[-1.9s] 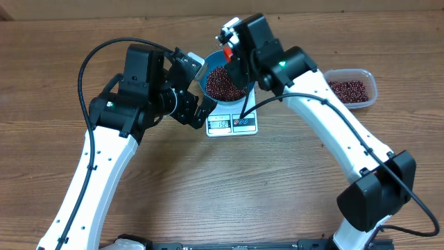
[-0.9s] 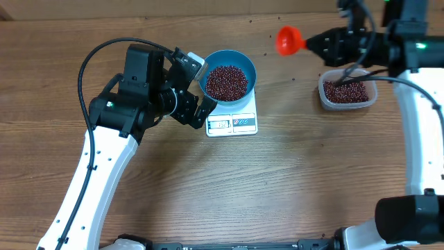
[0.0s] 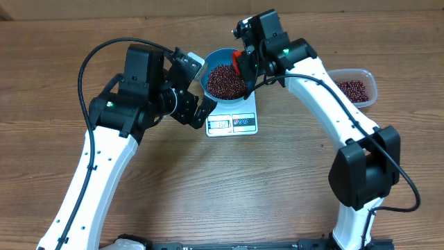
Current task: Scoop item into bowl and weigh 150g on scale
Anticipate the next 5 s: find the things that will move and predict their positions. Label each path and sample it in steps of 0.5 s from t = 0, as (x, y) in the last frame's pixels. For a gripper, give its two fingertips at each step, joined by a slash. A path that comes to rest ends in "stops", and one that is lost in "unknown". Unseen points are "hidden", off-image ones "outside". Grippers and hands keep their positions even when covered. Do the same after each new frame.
red scoop with blue handle: (241, 63) (238, 67) (235, 71) (235, 67) (247, 58) (248, 58) (246, 61) (244, 60) (240, 62) (248, 61) (261, 55)
robot's right gripper: (246, 62)/(246, 62) (245, 67)/(245, 67) (239, 72)/(239, 72) (241, 63)/(241, 63) (257, 55)/(257, 55) (261, 54)/(261, 54) (246, 64)/(247, 64) (248, 63)/(248, 63) (244, 63)/(244, 63) (257, 60)/(257, 60) (276, 53)/(276, 53)

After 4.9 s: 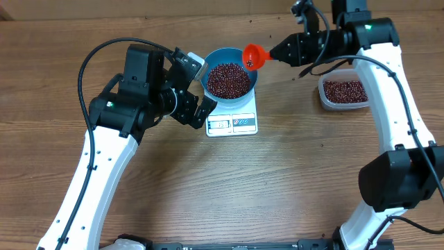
red scoop with blue handle: (260, 56) (267, 52) (315, 52) (352, 55) (356, 60) (361, 65) (282, 29) (247, 60) (235, 67) stops
robot's right gripper: (273, 54)/(273, 53) (283, 49)/(283, 49) (308, 47)/(308, 47) (374, 63)/(374, 63) (368, 63)/(368, 63) (359, 57)/(359, 57) (286, 32)/(286, 32) (250, 59)/(250, 59) (240, 63)/(240, 63) (241, 66)/(241, 66) (239, 69)/(239, 69)

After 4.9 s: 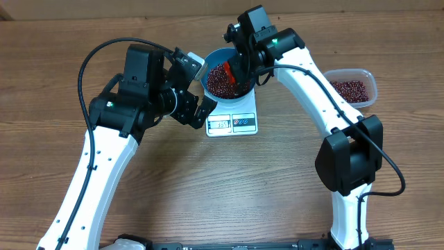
red scoop with blue handle: (233, 71) (237, 65) (243, 61) (255, 61) (306, 55) (349, 62) (367, 80) (361, 85) (360, 92) (359, 97) (354, 97)
robot's right gripper: (237, 70)/(237, 70) (245, 64)/(245, 64) (247, 57)/(247, 57) (255, 60)/(255, 59) (325, 51)/(325, 51) (376, 62)/(376, 62) (370, 70)/(370, 70) (362, 70)/(362, 70) (362, 81)/(369, 87) (357, 93)/(378, 108) (358, 90)/(388, 109)

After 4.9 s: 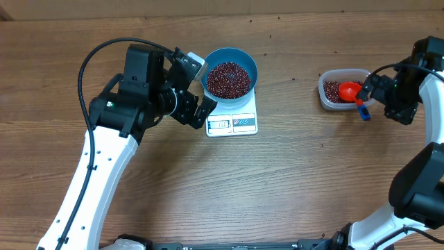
robot's left gripper: (185, 85)/(215, 105) (185, 85)/(215, 105) (185, 85)/(215, 105) (184, 85)/(215, 105) (184, 85)/(215, 104) (184, 85)/(215, 105) (184, 85)/(215, 105) (184, 85)/(215, 105) (171, 89)/(203, 107) (134, 101)/(171, 112) (126, 130)/(164, 139)
robot's right gripper: (358, 95)/(388, 114) (376, 63)/(412, 79) (371, 67)/(406, 79) (335, 65)/(382, 47) (317, 126)/(359, 111) (317, 138)/(357, 130) (316, 142)/(353, 136) stops

